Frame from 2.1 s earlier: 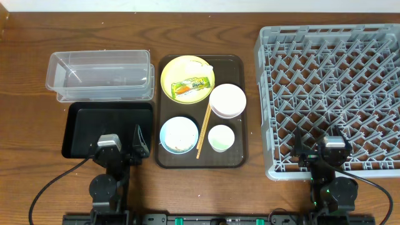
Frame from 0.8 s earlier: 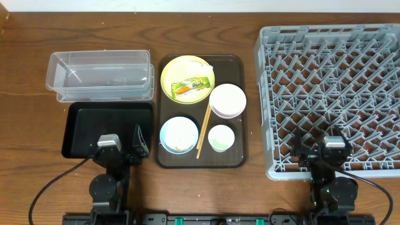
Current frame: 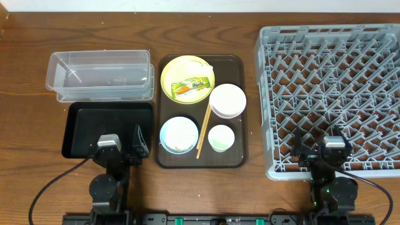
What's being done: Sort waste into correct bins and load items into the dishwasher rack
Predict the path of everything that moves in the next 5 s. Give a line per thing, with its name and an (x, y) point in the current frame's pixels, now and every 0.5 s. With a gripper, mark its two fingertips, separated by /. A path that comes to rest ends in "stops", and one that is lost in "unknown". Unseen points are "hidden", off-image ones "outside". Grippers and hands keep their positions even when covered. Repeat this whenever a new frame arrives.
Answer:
green snack wrapper: (191, 86) (191, 86) (191, 86) (191, 86) (191, 86) (191, 86) (191, 86) (193, 86) (199, 83) (186, 74) (154, 61)
robot's left gripper: (107, 129)/(137, 126) (108, 130)/(138, 127) (111, 133)/(141, 129) (126, 141)/(154, 135) (130, 137)/(157, 131) (144, 74)/(173, 81) (166, 71)/(191, 81) (172, 83)/(194, 92) (183, 93)/(190, 96) (179, 85)/(180, 85) (128, 65)/(131, 66)
robot's right gripper: (297, 127)/(334, 127) (296, 127)/(331, 127) (298, 125)/(333, 127) (291, 128)/(325, 130) (290, 130)/(323, 133) stops

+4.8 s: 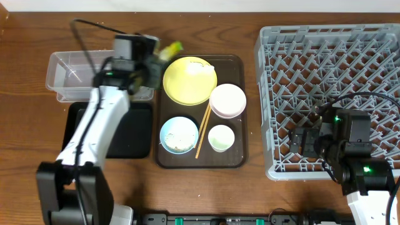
green snack wrapper: (166, 54) (135, 72) hidden hidden hidden (126, 78) (126, 78) (126, 78) (127, 79) (127, 79) hidden
crumpled white tissue: (201, 68) (201, 68) (201, 68) (201, 68) (201, 68) (201, 68) (202, 69) (180, 72) (151, 76) (129, 79) hidden
robot's left gripper: (147, 66)/(149, 67) (114, 69)/(127, 69) (154, 61)/(174, 68) (171, 38)/(193, 47) (180, 52)/(201, 61) (186, 60)/(205, 69) (191, 68)/(198, 71) (187, 75)/(191, 76) (132, 65)/(137, 65) (104, 74)/(124, 70) (122, 92)/(146, 88)

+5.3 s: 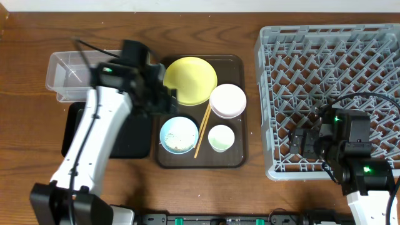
pale green cup: (221, 138) (221, 138) (220, 138) (217, 135) (220, 125) (230, 118) (232, 119) (232, 119) (232, 119) (242, 112) (251, 105)
robot's left gripper: (153, 109)/(180, 109) (189, 126)/(213, 129) (202, 136)/(212, 137) (208, 140)/(209, 141) (205, 122)/(206, 122) (222, 120)/(222, 120) (224, 119)/(224, 119) (224, 120)/(224, 119) (224, 120)/(224, 120) (216, 120)/(224, 118) (180, 119)/(195, 118)
robot's right gripper: (289, 133)/(322, 136) (289, 134)/(322, 137) (289, 135)/(322, 139) (289, 137)/(322, 140) (280, 129)/(309, 128) (249, 134)/(263, 118) (240, 131)/(246, 109) (236, 133)/(238, 114) (236, 130)/(238, 116) (237, 126)/(241, 114) (251, 116)/(263, 109)

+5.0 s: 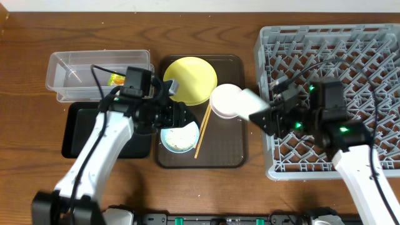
pale green cup: (251, 105) (292, 115) (341, 129) (331, 134) (327, 137) (326, 140) stops
pink bowl: (227, 101) (227, 101) (227, 101) (227, 101) (227, 101) (227, 101) (227, 101) (227, 101) (225, 106) (234, 90) (287, 52)
robot's left gripper: (180, 119)/(195, 118) (164, 122)/(181, 122) (163, 122)/(180, 122) (163, 122)/(180, 122) (163, 122)/(180, 122) (148, 132)/(171, 131) (124, 131)/(150, 124) stops
robot's right gripper: (251, 116)/(263, 109) (293, 121)/(312, 123) (336, 131)/(355, 139) (323, 133)/(341, 140) (319, 131)/(346, 142) (304, 105)/(327, 111) (241, 87)/(262, 81) (230, 97)/(247, 92) (242, 103)/(242, 103) (249, 89)/(249, 89) (311, 44)/(311, 44)

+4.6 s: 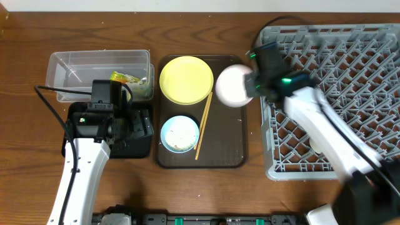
pink bowl: (236, 86) (300, 43) (349, 13) (341, 26) (333, 29) (327, 33) (318, 39) (306, 45) stops
robot's left gripper: (123, 131)/(150, 124) (123, 131)/(150, 124) (123, 131)/(150, 124) (123, 131)/(150, 124) (123, 131)/(150, 124) (123, 132)/(150, 124) (123, 132)/(150, 124) (123, 132)/(150, 125) (128, 122)/(158, 116) (170, 128)/(197, 132) (194, 139)/(206, 142)
robot's right gripper: (260, 76)/(260, 76) (329, 34)/(329, 34) (374, 18)/(374, 18) (353, 32)/(353, 32) (342, 35)/(342, 35) (338, 44)/(338, 44) (323, 52)/(324, 51) (308, 62)/(315, 60) (276, 95)/(306, 89) (287, 102)/(321, 101) (287, 103)/(320, 102)

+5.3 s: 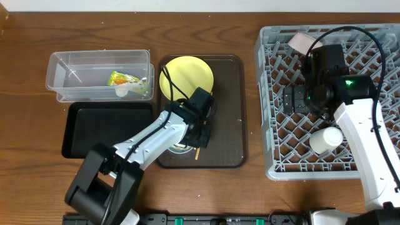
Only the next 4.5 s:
light blue bowl: (179, 134) (168, 131) (146, 122) (134, 115) (129, 110) (128, 111) (128, 111) (128, 112) (127, 113) (142, 115)
rice leftovers: (180, 137) (168, 134) (144, 127) (130, 127) (127, 131) stops
robot's left gripper: (198, 141)/(199, 141) (190, 134)/(191, 135) (154, 115)/(155, 114) (137, 106)/(137, 105) (123, 99)/(123, 99) (118, 99)/(118, 98) (118, 99)/(118, 99) (118, 99)/(118, 99) (118, 100)/(118, 99) (143, 105)/(143, 105)

